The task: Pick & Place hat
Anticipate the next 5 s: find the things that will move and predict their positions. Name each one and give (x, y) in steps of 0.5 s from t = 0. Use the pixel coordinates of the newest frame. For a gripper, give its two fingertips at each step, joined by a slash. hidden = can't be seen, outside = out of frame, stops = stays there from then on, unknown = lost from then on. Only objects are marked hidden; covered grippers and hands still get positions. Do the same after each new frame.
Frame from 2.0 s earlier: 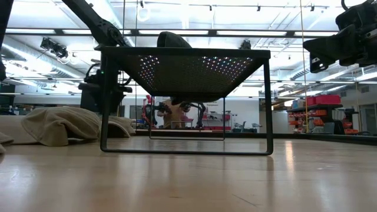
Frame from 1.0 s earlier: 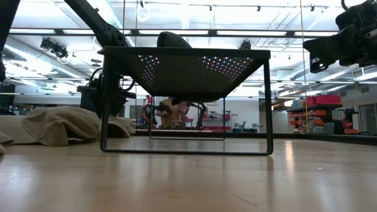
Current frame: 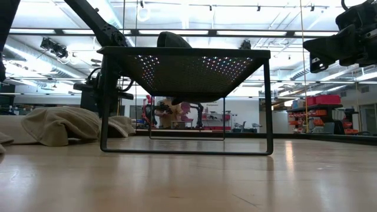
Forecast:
tan baseball cap: (112, 125) (111, 121) (106, 107) (113, 84) (124, 61) (140, 41) (153, 24) (166, 7) (187, 2) (202, 1) (211, 1)
robot's left gripper: (102, 119)/(102, 119) (101, 110)/(101, 110) (102, 91)/(102, 91) (112, 70)/(112, 70) (123, 47)/(123, 47) (136, 27)/(136, 27) (147, 8)/(148, 8) outside outside outside outside

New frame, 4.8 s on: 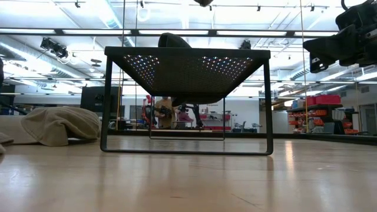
tan baseball cap: (203, 1) (223, 2) (221, 2) (223, 2) (224, 3) (225, 3) (233, 6) (220, 16) (216, 18) (216, 19) (221, 23)
robot's left gripper: outside outside outside outside outside outside outside outside outside outside (202, 2)/(202, 2)

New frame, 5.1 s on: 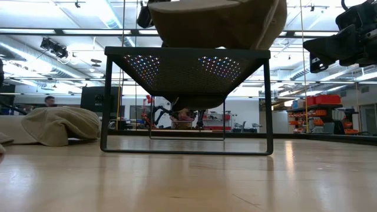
tan baseball cap: (223, 24) (211, 22) (201, 19) (201, 19) (201, 19) (201, 20) (200, 21) (200, 22) (199, 23) (200, 23) (207, 28)
dark grey baseball cap: (190, 78) (190, 78) (190, 92) (189, 123) stops
robot's left gripper: (203, 1)/(203, 1) (191, 3)/(192, 2) outside outside outside outside (180, 4)/(180, 4) (180, 4)/(180, 4) (179, 6)/(179, 6) (180, 5)/(180, 5) (179, 7)/(181, 2)

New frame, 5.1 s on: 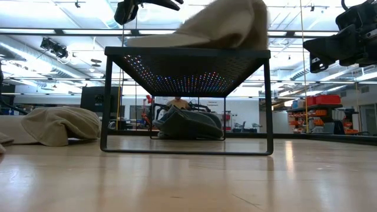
tan baseball cap: (209, 29) (212, 29) (215, 29) stops
robot's left gripper: (178, 7)/(181, 1) (178, 7)/(181, 1) outside (139, 7)/outside (112, 30)/(111, 16) (86, 46)/(84, 38) (61, 80)/(59, 76) (68, 96)/(66, 95) (63, 106)/(59, 107) (62, 109)/(58, 111) (61, 110)/(59, 110)

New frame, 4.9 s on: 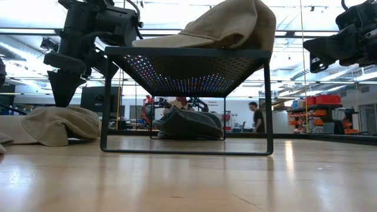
tan baseball cap: (50, 126) (50, 125) (50, 125) (54, 115) (61, 89) (74, 60) (99, 33) (124, 14) (145, 13) (166, 15) (179, 16)
robot's left gripper: (61, 109)/(59, 110) (61, 110)/(60, 110) (59, 110)/(58, 110) (62, 97)/(62, 97) (70, 67)/(70, 67) (76, 43)/(76, 43) (96, 17)/(96, 17) outside outside outside outside

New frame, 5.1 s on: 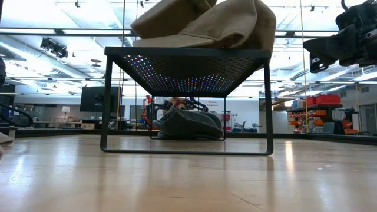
tan baseball cap: (181, 16) (188, 18) (191, 18) (193, 19) (195, 19) (196, 21) (199, 25) stops
robot's left gripper: outside outside outside outside outside outside outside outside outside (86, 6)/outside (63, 24)/(40, 7)

